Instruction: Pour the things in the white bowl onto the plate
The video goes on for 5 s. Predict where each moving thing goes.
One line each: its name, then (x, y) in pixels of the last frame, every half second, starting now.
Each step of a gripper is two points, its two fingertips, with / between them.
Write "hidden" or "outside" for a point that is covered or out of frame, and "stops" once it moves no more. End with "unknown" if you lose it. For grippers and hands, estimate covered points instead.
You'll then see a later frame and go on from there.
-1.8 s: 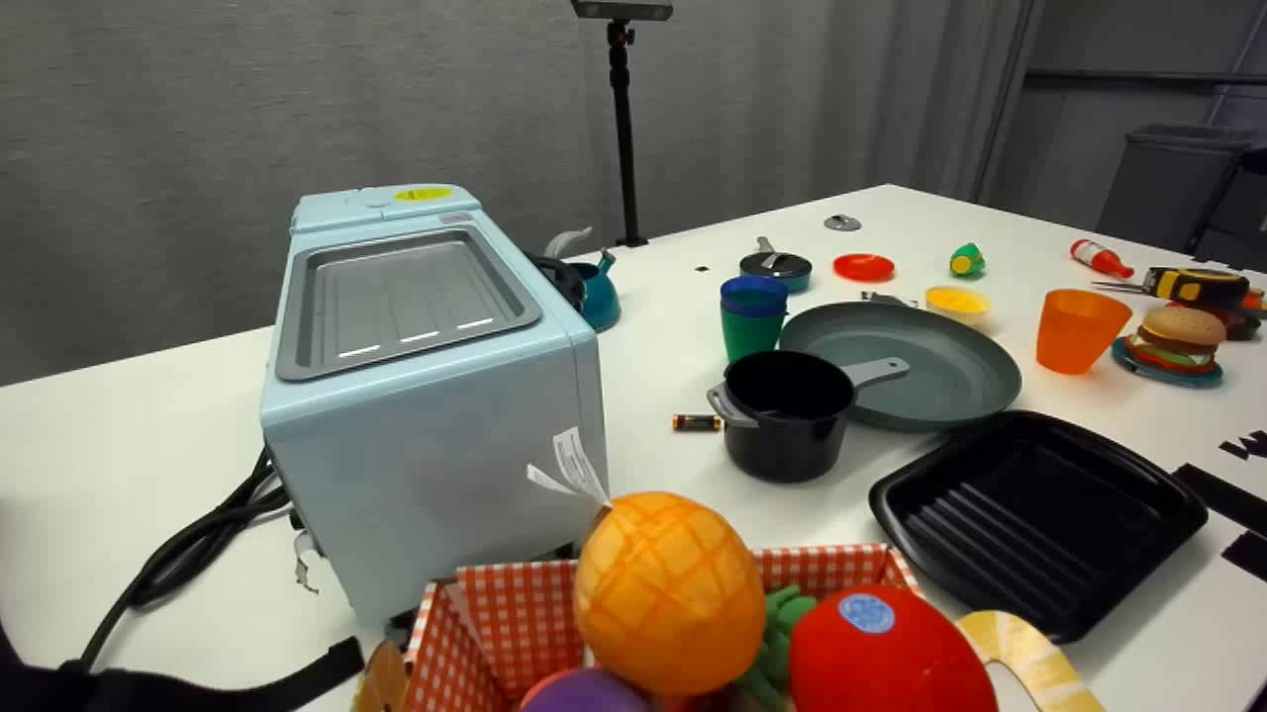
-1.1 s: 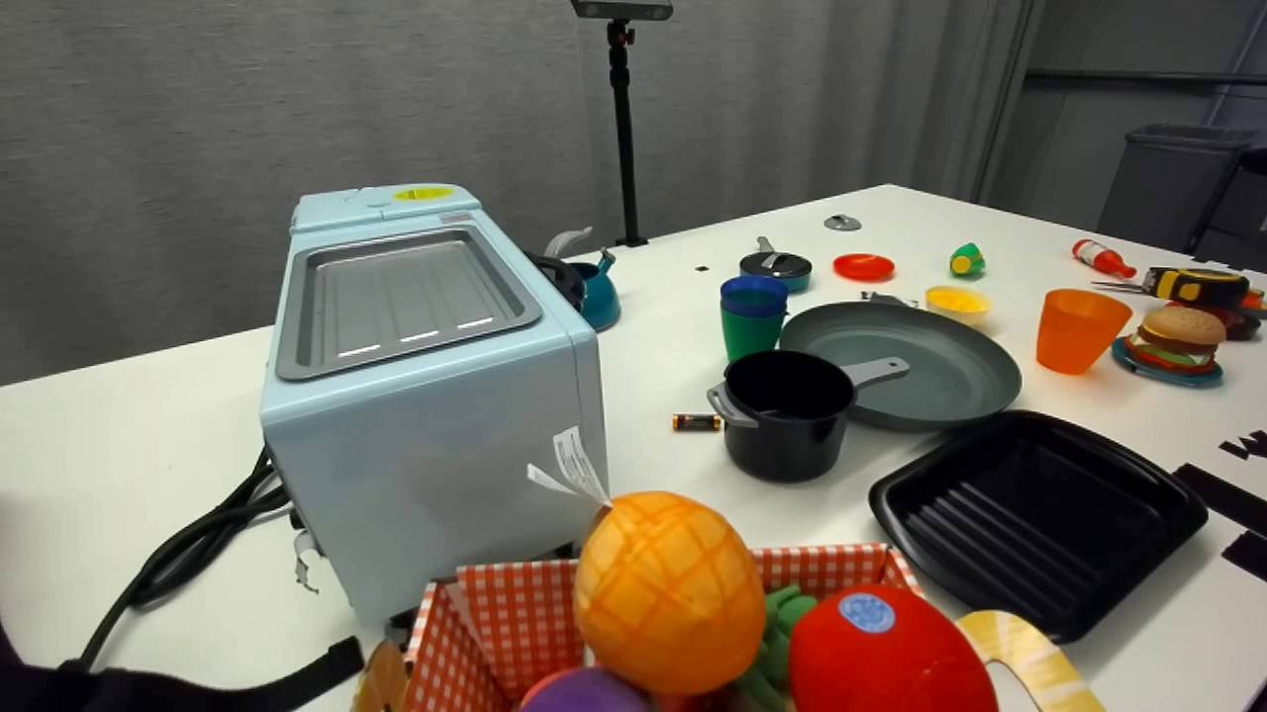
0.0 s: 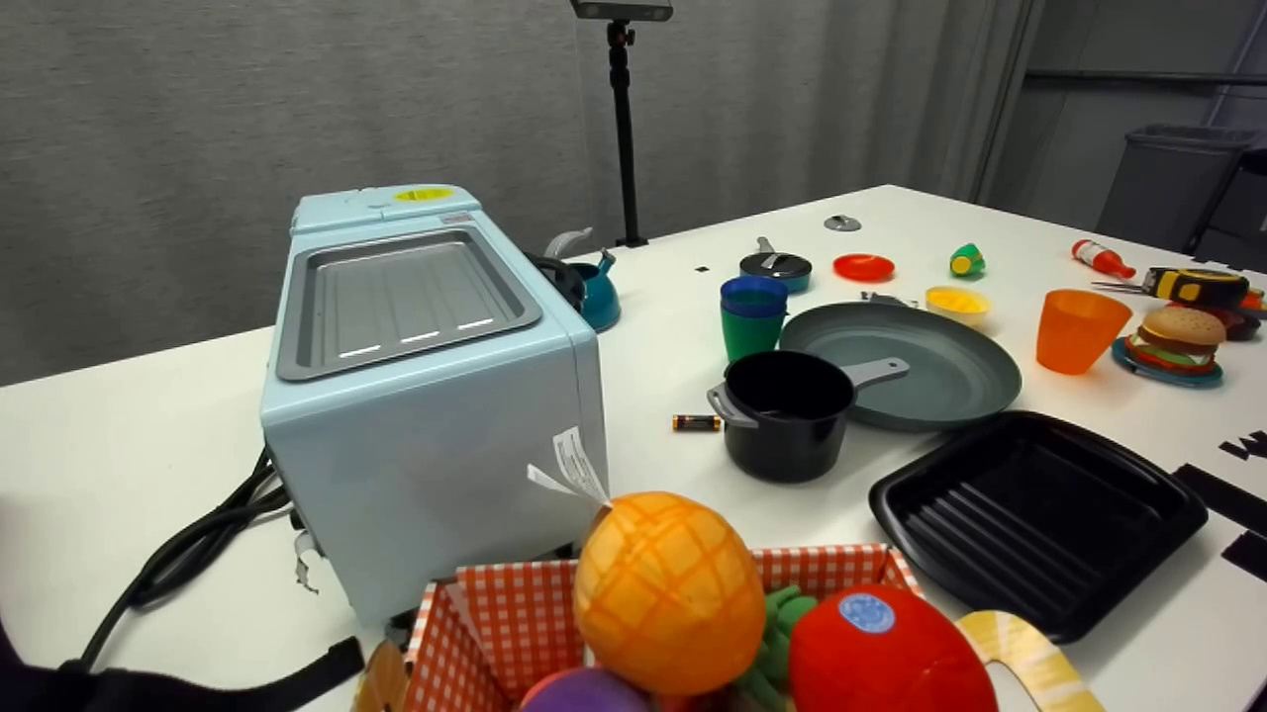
gripper: outside outside (1218, 101)/(1154, 107) (1186, 104)/(1120, 111) (1186, 108)/(1120, 114) (1154, 154)/(1084, 164) (1097, 197)/(1030, 208) (1057, 219)/(996, 235) (1048, 217)/(994, 235) (1043, 225)/(991, 244) (1055, 277)/(1012, 298)

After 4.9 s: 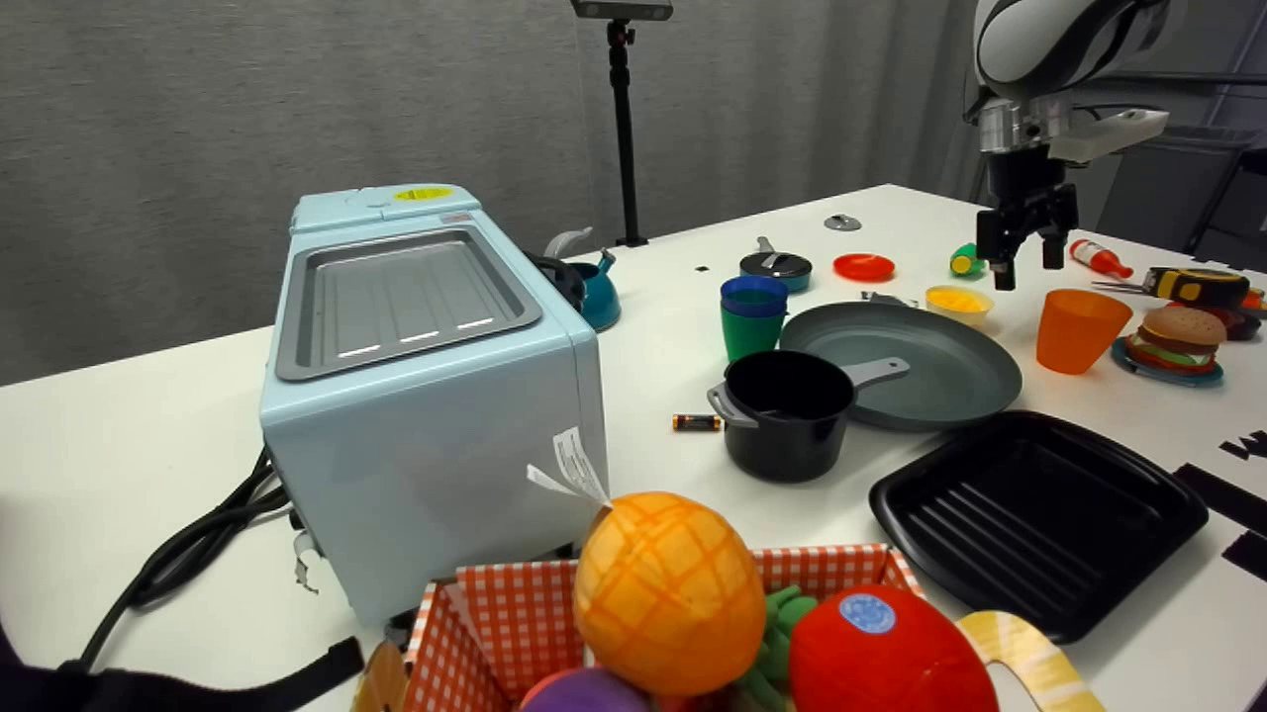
gripper: (1052, 268)/(1007, 288) (1052, 278)/(1013, 298) (1036, 283)/(998, 303) (1036, 285)/(998, 305) (1034, 282)/(996, 302) (1023, 264)/(984, 284) (1028, 290)/(990, 310) (1022, 291)/(984, 311) (1011, 299)/(978, 316) (992, 305)/(981, 311) (980, 298)/(979, 299)

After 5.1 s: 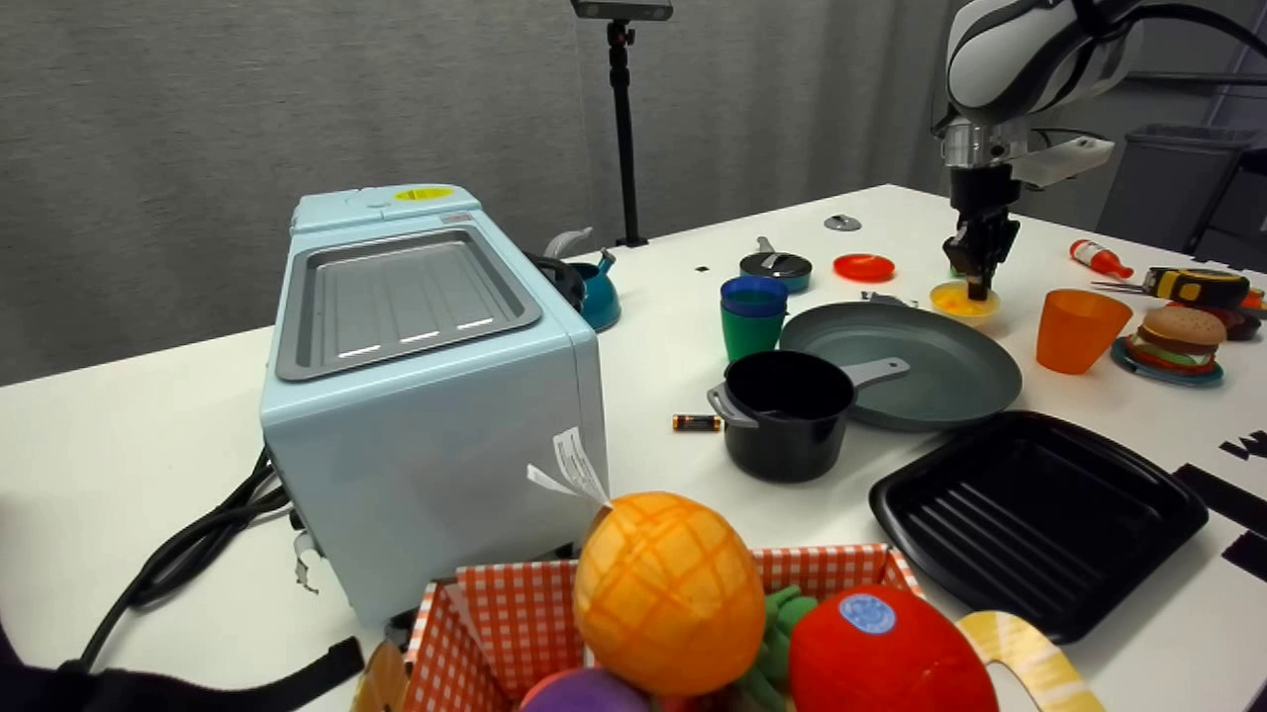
small white bowl: (964, 303) (957, 303) (942, 279) (952, 176) (1005, 235) (1030, 289) (976, 293) (913, 301) (882, 274) (918, 256) (981, 291)
yellow toy fry: (964, 305) (957, 305) (942, 281) (952, 174) (1007, 235) (1032, 291) (978, 295) (914, 305) (885, 281) (924, 262) (987, 293)
yellow toy fry: (972, 307) (965, 307) (950, 283) (960, 176) (1015, 239) (1040, 295) (986, 299) (922, 309) (892, 285) (930, 267) (995, 299)
yellow toy fry: (956, 303) (949, 303) (934, 277) (944, 170) (997, 231) (1022, 287) (968, 291) (906, 302) (876, 276) (914, 257) (978, 288)
yellow toy fry: (962, 299) (955, 299) (940, 275) (950, 170) (1003, 231) (1028, 287) (974, 291) (912, 299) (882, 273) (919, 253) (981, 285)
yellow toy fry: (950, 299) (943, 299) (928, 273) (938, 166) (989, 227) (1014, 283) (960, 287) (901, 295) (871, 268) (907, 247) (968, 279)
gripper: (980, 298)/(979, 299) (975, 303)/(973, 304) (958, 278)/(956, 278) (967, 167)/(966, 168) (1014, 235)/(1013, 235) (1035, 286)/(1035, 286) (982, 287)/(982, 288) (913, 309)/(913, 310) (884, 270)/(883, 270) (927, 237)/(926, 238) (985, 287)/(985, 288)

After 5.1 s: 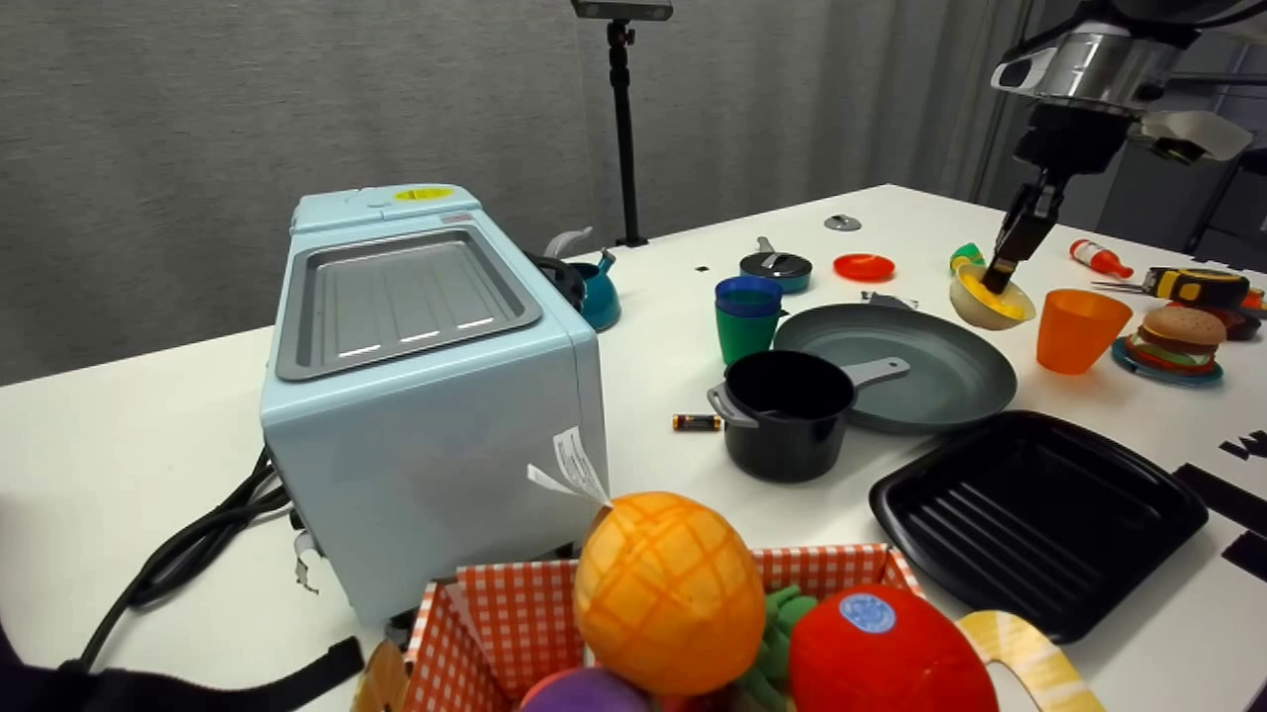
small white bowl: (990, 299) (936, 313) (849, 285) (821, 266) (837, 280) (833, 259) (833, 255) (832, 252) (828, 249) (803, 245) (802, 209)
yellow toy fry: (996, 301) (938, 317) (851, 293) (825, 274) (839, 288) (835, 267) (835, 263) (834, 260) (831, 257) (809, 255) (816, 247)
yellow toy fry: (1004, 307) (946, 321) (857, 299) (829, 280) (845, 294) (841, 273) (841, 269) (840, 266) (836, 263) (813, 261) (816, 230)
yellow toy fry: (986, 295) (931, 311) (843, 289) (817, 270) (831, 284) (827, 263) (826, 259) (825, 256) (821, 253) (801, 249) (803, 215)
yellow toy fry: (990, 293) (936, 309) (849, 285) (823, 266) (837, 280) (833, 259) (832, 255) (831, 252) (827, 249) (807, 244) (808, 210)
yellow toy fry: (976, 287) (923, 305) (837, 279) (811, 262) (825, 276) (821, 255) (820, 252) (819, 248) (815, 245) (795, 240) (796, 202)
gripper: (989, 291)/(989, 291) (945, 311)/(945, 312) (859, 280)/(858, 280) (830, 256)/(829, 257) (848, 273)/(847, 274) (844, 251)/(843, 252) (844, 240)/(843, 241) (844, 243)/(844, 244) (841, 244)/(840, 244) (812, 240)/(811, 241) (823, 199)/(823, 200)

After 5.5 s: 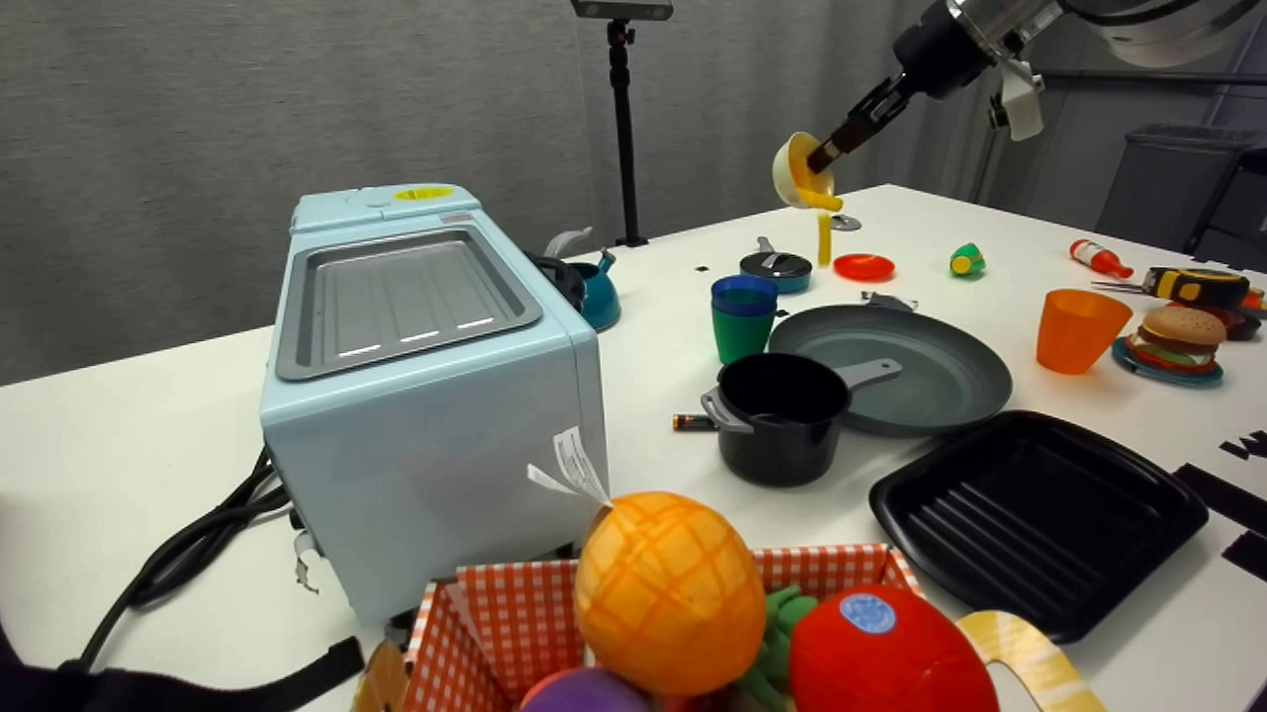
small white bowl: (802, 172) (808, 150) (813, 128) (810, 114) (798, 108) (771, 106) (727, 102) (737, 132) (804, 184) (841, 232) (879, 281)
yellow toy fry: (824, 239) (841, 307) (858, 374) (865, 401) stops
yellow toy fry: (820, 200) (811, 266) (803, 332) (800, 358) stops
yellow toy fry: (806, 180) (829, 229) (852, 279) (899, 349) (944, 411) stops
yellow toy fry: (810, 176) (827, 188) (844, 199) (882, 285) (919, 384) stops
yellow toy fry: (798, 164) (818, 163) (837, 161) (884, 248) (930, 356) stops
gripper: (811, 166)/(810, 167) (820, 132)/(820, 133) (826, 116)/(826, 118) (818, 106)/(818, 107) (812, 101)/(812, 102) (779, 102)/(778, 103) (726, 100)/(724, 101) (753, 133)/(751, 133) (821, 181)/(819, 181) (882, 231)/(880, 231) (899, 276)/(897, 277)

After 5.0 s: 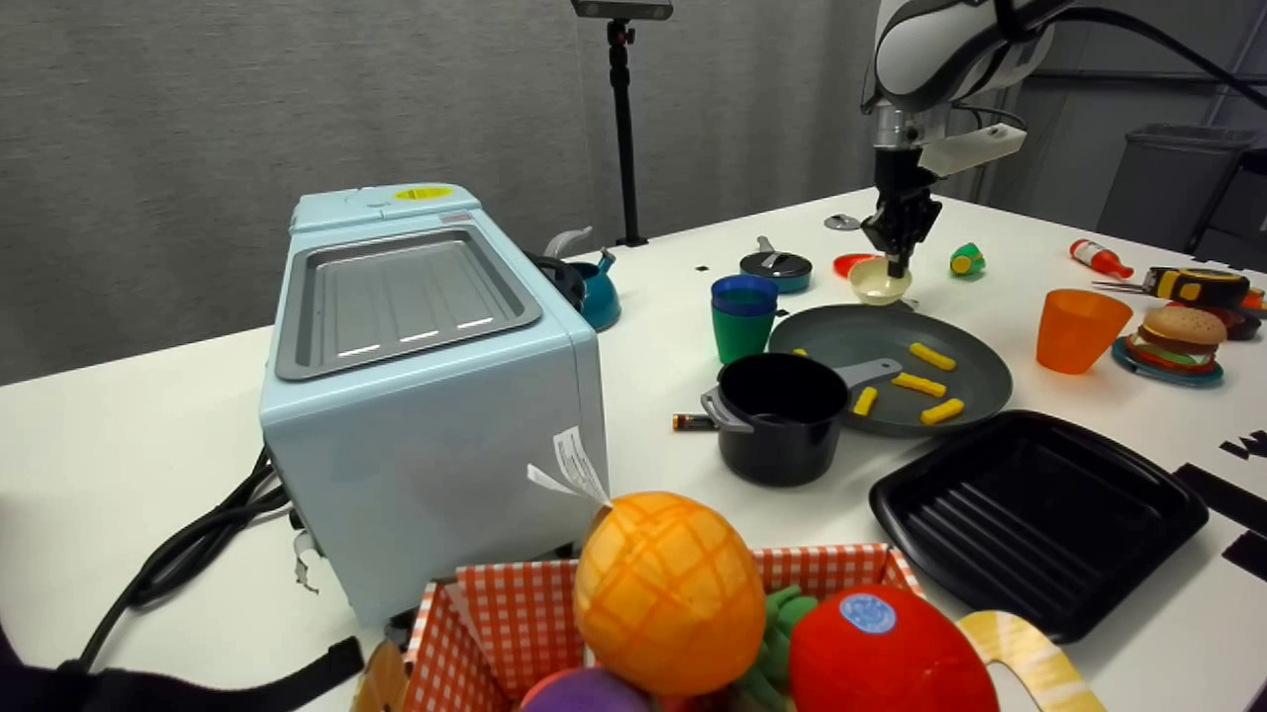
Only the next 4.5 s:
gripper: (899, 276)/(897, 277) (901, 283)/(898, 285) (914, 274)/(885, 286) (883, 230)/(838, 242) (834, 168)/(792, 171) (822, 144)/(789, 142) (892, 143)/(868, 142) (961, 149)/(950, 145) (994, 154)/(996, 144) (989, 167)/(993, 158)

